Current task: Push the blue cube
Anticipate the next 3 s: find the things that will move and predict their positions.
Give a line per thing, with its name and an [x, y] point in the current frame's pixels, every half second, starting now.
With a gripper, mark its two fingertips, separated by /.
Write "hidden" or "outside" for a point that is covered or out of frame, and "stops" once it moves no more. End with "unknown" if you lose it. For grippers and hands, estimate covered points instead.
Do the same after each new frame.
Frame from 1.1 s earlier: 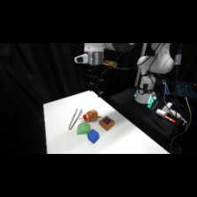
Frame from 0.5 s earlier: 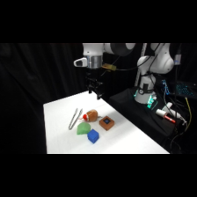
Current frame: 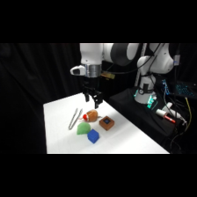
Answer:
black robot gripper: [87, 102]/[96, 108] [87, 111]/[91, 114] [89, 118]/[91, 119] [90, 124]/[92, 125] [91, 127]/[92, 128] stops

